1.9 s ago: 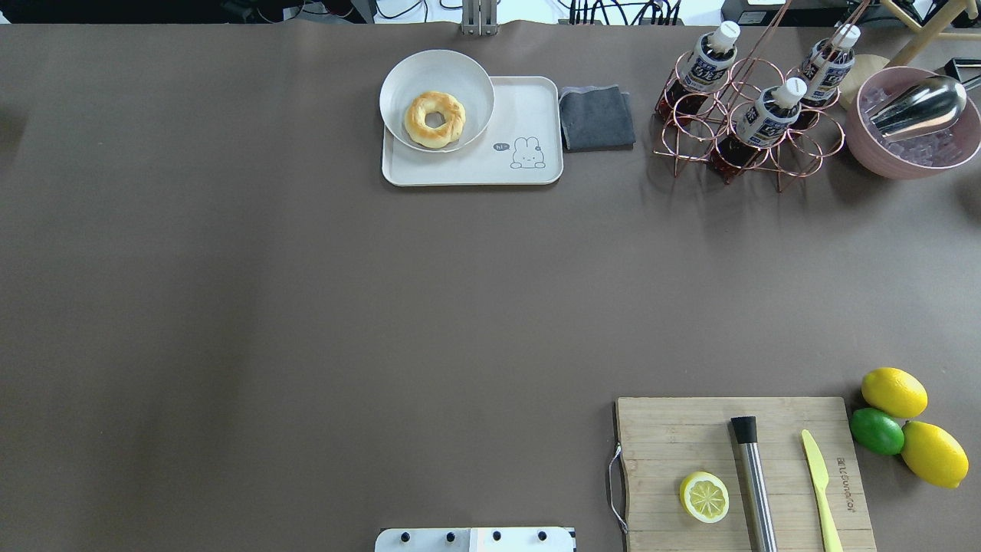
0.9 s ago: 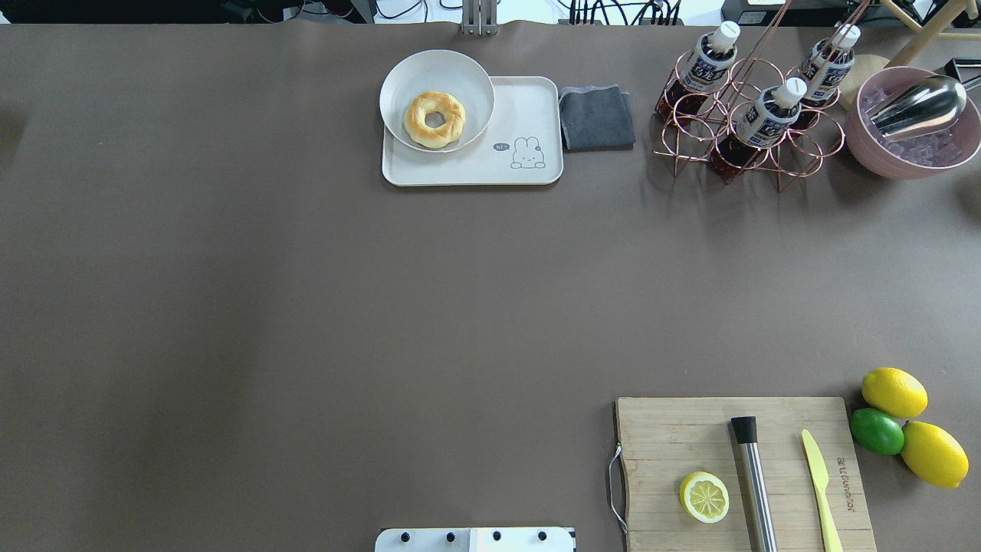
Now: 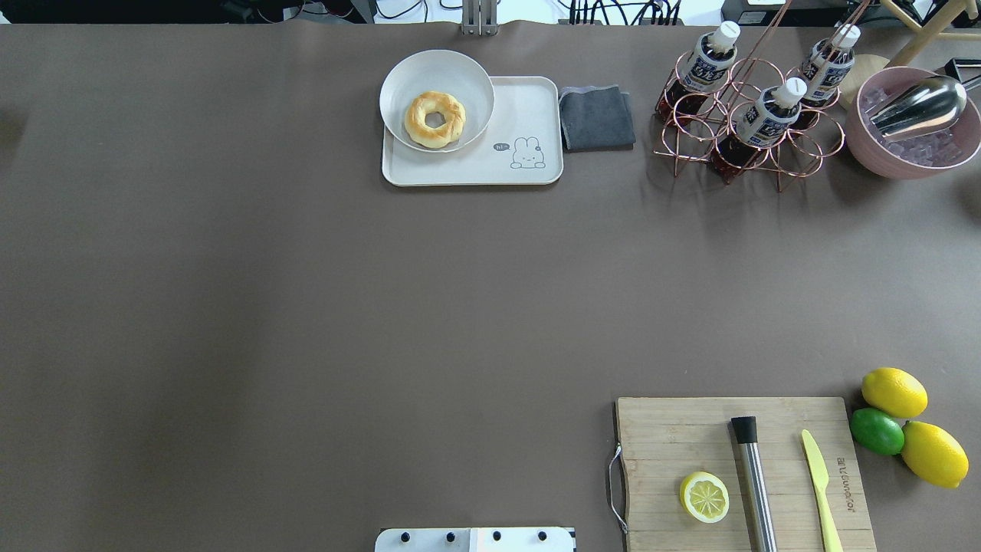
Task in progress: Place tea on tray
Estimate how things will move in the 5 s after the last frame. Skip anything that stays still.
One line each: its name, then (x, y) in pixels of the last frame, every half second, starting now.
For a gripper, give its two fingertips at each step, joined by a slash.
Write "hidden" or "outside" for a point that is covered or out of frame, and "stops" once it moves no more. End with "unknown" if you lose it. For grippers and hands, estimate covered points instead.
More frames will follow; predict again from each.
robot's right gripper: outside outside outside outside (855, 122)/(916, 119) (771, 109)/(832, 114) (766, 103)/(814, 106) (762, 99)/(804, 101) (761, 93)/(802, 95) (764, 95)/(799, 96) (771, 92)/(793, 92)

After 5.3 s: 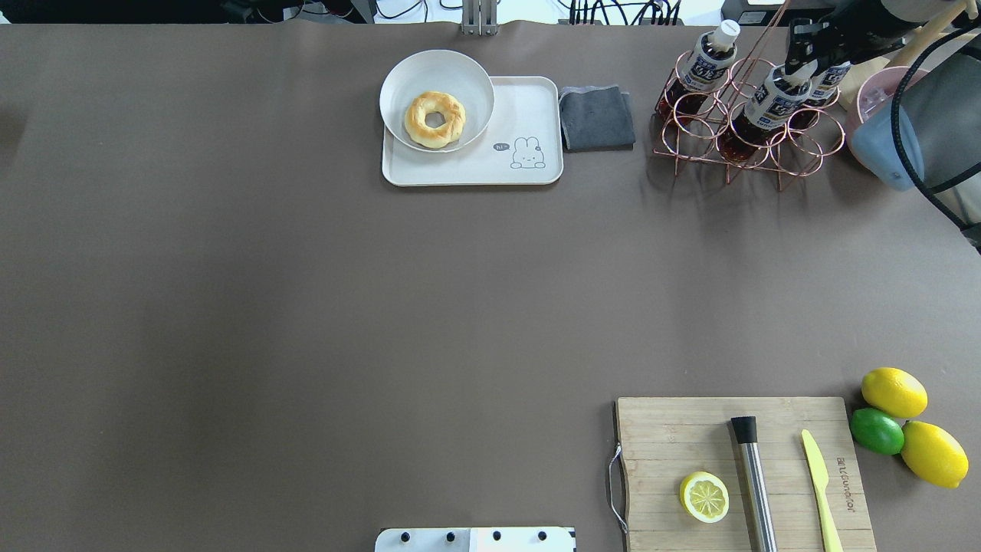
tea bottle with white cap: (765, 112) (747, 101) (729, 90) (682, 103) (575, 165) (484, 219) (467, 235) (459, 240) stops
robot's left gripper: outside outside outside outside outside outside outside outside outside outside (161, 109)/(217, 122)
robot's right gripper: (781, 71)/(803, 72) (812, 38)/(836, 40) (827, 10)/(855, 11) (686, 31)/(715, 35) (533, 124)/(560, 127) (474, 177)/(499, 181) (455, 196)/(479, 200) (447, 203)/(471, 207) (436, 197)/(483, 203) (496, 146)/(567, 157) (669, 107)/(738, 106)

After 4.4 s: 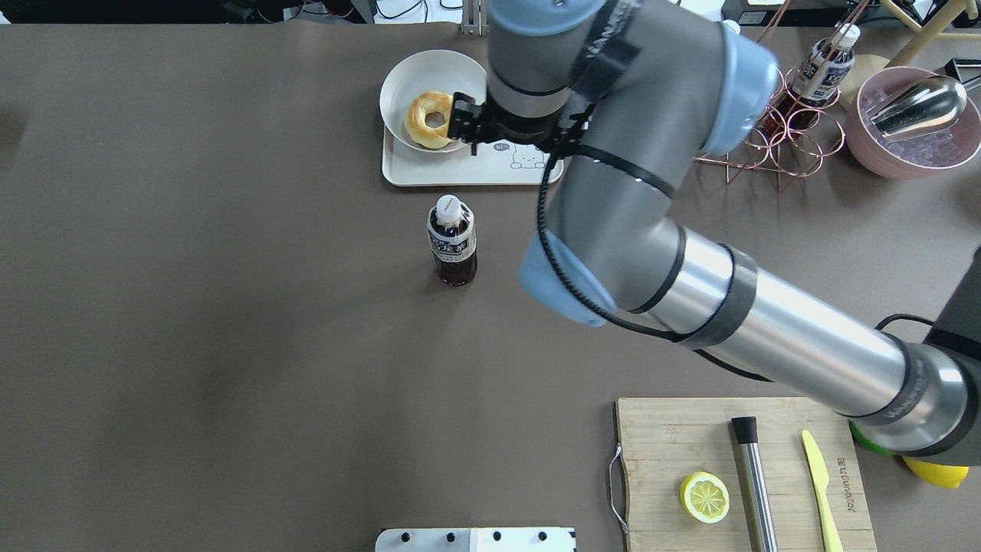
tea bottle with white cap: (452, 244) (452, 244) (452, 244) (452, 244) (452, 244) (452, 244) (452, 244) (452, 244) (452, 244) (455, 243) (470, 214)
robot's left gripper: outside (115, 100)/(169, 115) (323, 161)/(384, 170) (407, 195)/(475, 204) (418, 197)/(486, 206) (424, 203)/(484, 212) (436, 217)/(487, 224) (434, 212)/(485, 219) (428, 200)/(478, 207) (439, 201)/(467, 205) (450, 184)/(474, 187)
robot's right gripper: (468, 154)/(539, 166) (639, 114)/(708, 115) (803, 104)/(869, 95) (910, 137)/(969, 125) (966, 146)/outside outside stops

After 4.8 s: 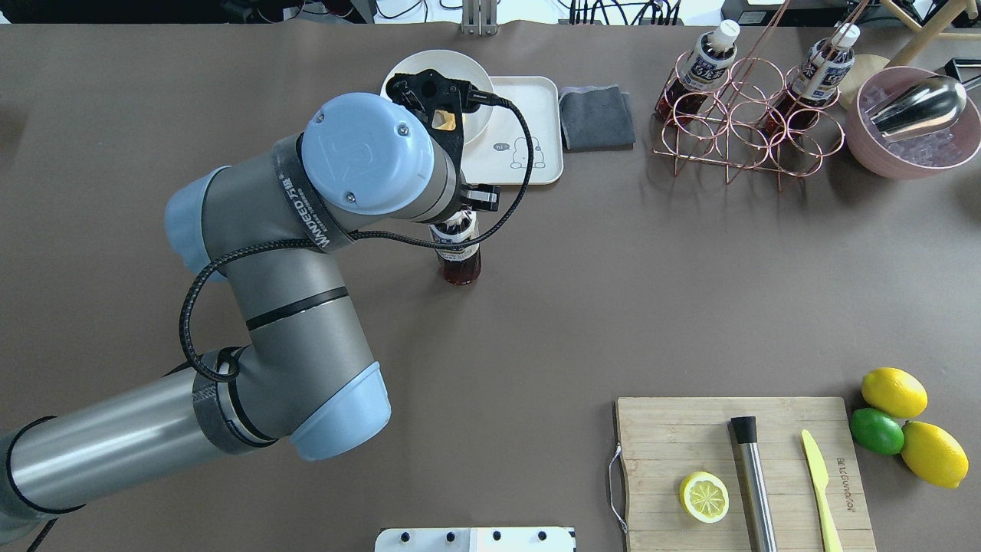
tea bottle with white cap: (457, 242) (491, 168) (520, 98) (535, 57) hidden hidden hidden hidden (526, 89) stops
robot's left gripper: (444, 200)/(467, 204) (462, 132)/(488, 134) (519, 30)/(545, 30) outside (532, 20)/(553, 20) (539, 38)/(560, 39) (537, 38)/(562, 41) (524, 16)/(582, 24) (482, 1)/(550, 7) (265, 21)/(332, 41) outside/(59, 103)

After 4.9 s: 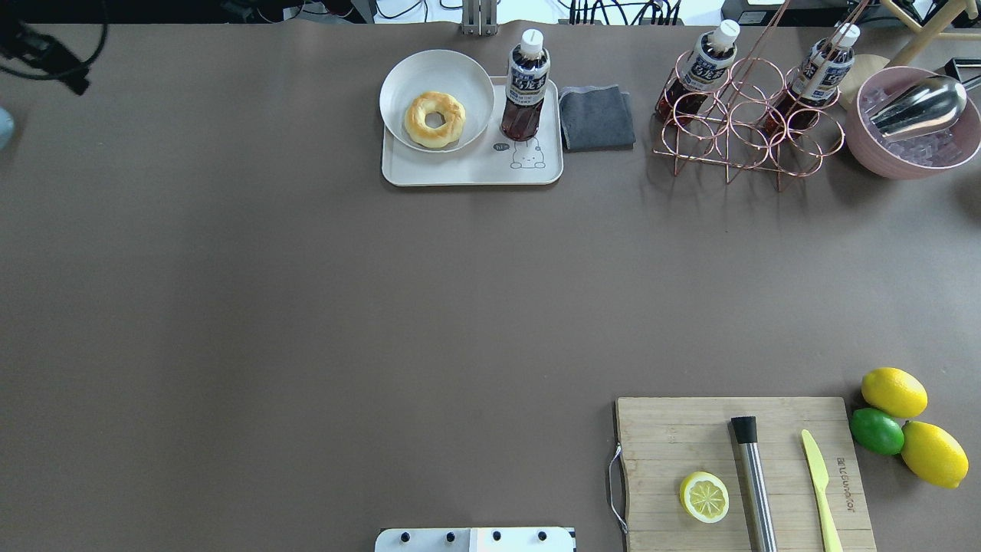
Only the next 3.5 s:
robot's left gripper: (20, 56)/(85, 90) outside outside outside outside stops

